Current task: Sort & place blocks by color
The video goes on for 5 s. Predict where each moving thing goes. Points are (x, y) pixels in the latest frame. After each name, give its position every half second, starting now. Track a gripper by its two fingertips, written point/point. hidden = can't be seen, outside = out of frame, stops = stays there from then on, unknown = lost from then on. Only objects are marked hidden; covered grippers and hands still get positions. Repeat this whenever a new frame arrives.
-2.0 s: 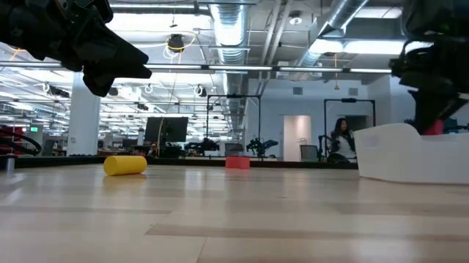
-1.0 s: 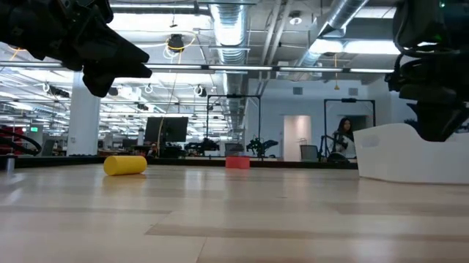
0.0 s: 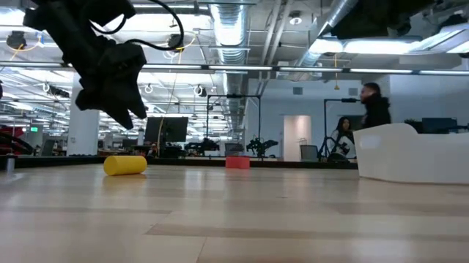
yellow cylinder block: (125, 165) (125, 165) (137, 153) (189, 84) (212, 35) (212, 38) (208, 38) (196, 40) (185, 65) (190, 60) (189, 65)
robot's left gripper: (133, 127)/(145, 118) (127, 161)/(141, 159) (122, 177)/(128, 179) (213, 68)/(214, 62) (227, 42)/(227, 32) (225, 40)/(224, 35) (223, 43)/(221, 42) (214, 38)/(212, 38) (189, 78)/(191, 76) (205, 59)/(205, 52) (200, 64)/(200, 56)
robot's right gripper: (332, 31)/(339, 35) (330, 33)/(336, 36) (329, 33)/(335, 36) (297, 31)/(300, 38) outside/(237, 25) (224, 8)/(212, 51) (197, 2)/(180, 49) outside/(189, 36) (189, 53)/(190, 82) (191, 37)/(196, 66) (191, 44)/(197, 60)

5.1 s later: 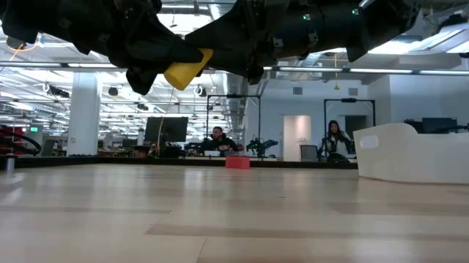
yellow cylinder block: (188, 67) (188, 73) (237, 69) hidden hidden hidden hidden hidden hidden hidden hidden
robot's left gripper: (199, 67)/(199, 59) (197, 71)/(197, 62) (193, 73)/(192, 50) (180, 65)/(182, 48) (184, 57)/(185, 36) (192, 45)/(194, 25) (222, 79)/(228, 73) (227, 142)/(232, 145) (226, 156)/(234, 159) (230, 159)/(234, 158) (224, 156)/(224, 156)
robot's right gripper: (192, 46)/(197, 61) (193, 53)/(196, 61) (224, 56)/(226, 63) (419, 5)/(404, 26) outside outside outside outside outside stops

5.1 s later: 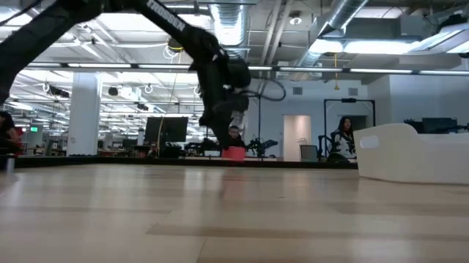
red rectangular block: (234, 153) (211, 91) (101, 52) (1, 42) hidden hidden hidden hidden hidden hidden hidden
robot's left gripper: (225, 149)/(225, 149) (214, 95)/(214, 95) (116, 45)/(116, 45) outside outside outside outside outside (101, 28)/(101, 28) (82, 8)/(82, 8) (92, 29)/(92, 29)
robot's right gripper: outside outside outside outside outside outside outside (348, 13)/(347, 16) (358, 56)/(358, 56) (357, 87)/(357, 87) (357, 88)/(357, 88)

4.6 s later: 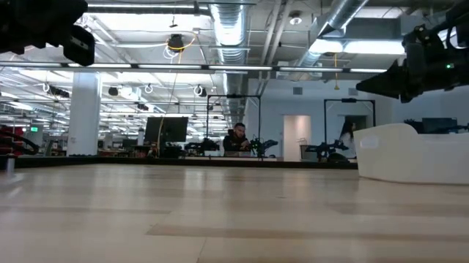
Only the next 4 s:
robot's left gripper: (83, 5)/(83, 5) (91, 39)/(91, 39) stops

